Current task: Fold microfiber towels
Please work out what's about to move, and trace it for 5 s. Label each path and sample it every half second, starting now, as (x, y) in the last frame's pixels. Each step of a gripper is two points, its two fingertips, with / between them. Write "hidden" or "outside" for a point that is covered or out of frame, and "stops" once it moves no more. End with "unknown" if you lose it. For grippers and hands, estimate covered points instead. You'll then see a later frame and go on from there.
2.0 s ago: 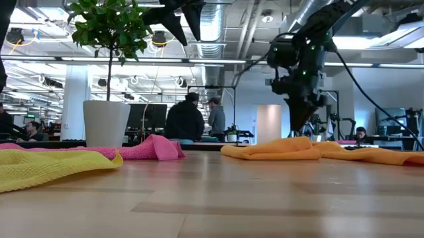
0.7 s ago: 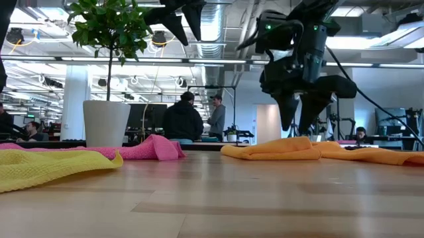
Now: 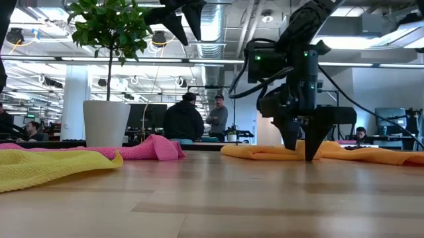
folded orange microfiber towel: (273, 151) (275, 151) (315, 139) (366, 126) (404, 139) hidden hidden hidden hidden hidden hidden
robot's left gripper: (188, 45)/(199, 41) (188, 45)/(199, 41) (189, 45)/(199, 40) (202, 32)/(210, 22) (215, 6)/outside (215, 6)/outside (216, 5)/outside (215, 5)/outside (215, 5)/outside outside outside
robot's right gripper: (311, 166)/(292, 161) (299, 163)/(297, 163) (343, 124)/(342, 124) (394, 88)/(393, 88) outside outside outside outside outside outside outside

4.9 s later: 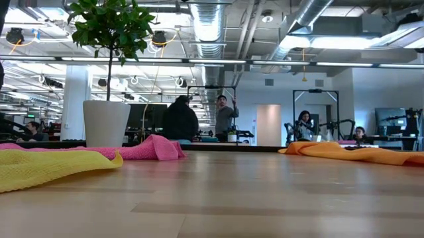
robot's left gripper: outside outside outside outside outside (186, 3)/outside outside (103, 11)/outside (103, 13)/(113, 2) (109, 12)/(119, 0) (110, 12)/(120, 1)
robot's right gripper: outside outside outside outside outside outside outside/(279, 12) (200, 43)/(202, 53) (150, 98)/(157, 100) (148, 130)/(159, 130) (144, 130)/(157, 130)

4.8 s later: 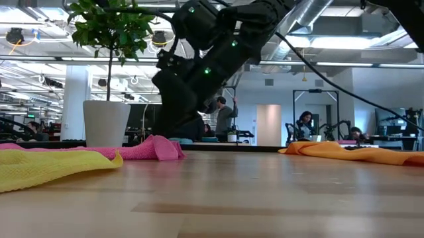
pink microfiber towel: (107, 150) (111, 152) (117, 152) (119, 152) (119, 152) (119, 152) (120, 153) (125, 153) (133, 152) (160, 141) (167, 138)
robot's left gripper: (110, 12)/(120, 1) (113, 11)/outside (113, 11)/outside (113, 12)/outside (111, 10)/outside (112, 10)/outside (112, 10)/outside (114, 8)/outside (114, 8)/outside (106, 32)/(115, 21) (128, 92)/(138, 83)
robot's right gripper: (151, 133)/(161, 132) (162, 156)/(173, 151) (182, 145)/(186, 142) (187, 121)/(188, 121) (187, 129)/(190, 129) (189, 141)/(194, 141) (184, 150)/(189, 148) (193, 158)/(196, 157) (203, 153)/(204, 153) (208, 108)/(208, 108) (211, 95)/(211, 95)

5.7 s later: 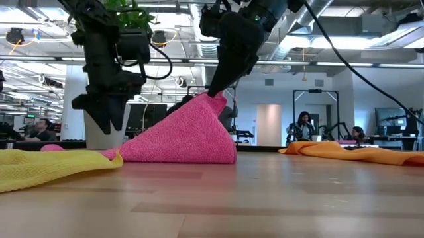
robot's left gripper: (109, 135)/(118, 131) (114, 146)/(123, 144) (112, 152)/(121, 152) (118, 152)/(125, 150) (113, 153)/(121, 152) (115, 153)/(119, 152) (132, 129)/(132, 129) (122, 125)/(122, 125) (122, 125)/(122, 125) (118, 126)/(118, 126) (123, 126)/(126, 125)
robot's right gripper: (211, 95)/(211, 95) (211, 95)/(211, 95) (211, 95)/(211, 95) (211, 96)/(211, 96) (211, 96)/(211, 96) (211, 96)/(211, 96) (215, 99)/(215, 99) (220, 104)/(220, 104) stops

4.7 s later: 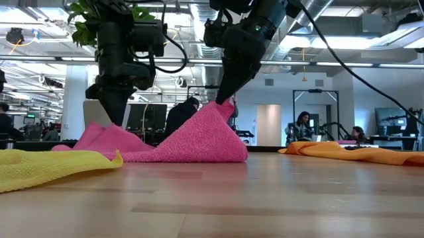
pink microfiber towel: (162, 139) (166, 140) (168, 140) stops
robot's left gripper: (118, 126)/(118, 126) (124, 126)/(128, 125) (111, 141)/(115, 140) (119, 144)/(124, 144) (115, 154)/(120, 154) (121, 148)/(122, 148) (117, 148)/(119, 148) (115, 149)/(119, 150) (115, 154)/(117, 155) (123, 145)/(123, 145) (124, 145)/(126, 145)

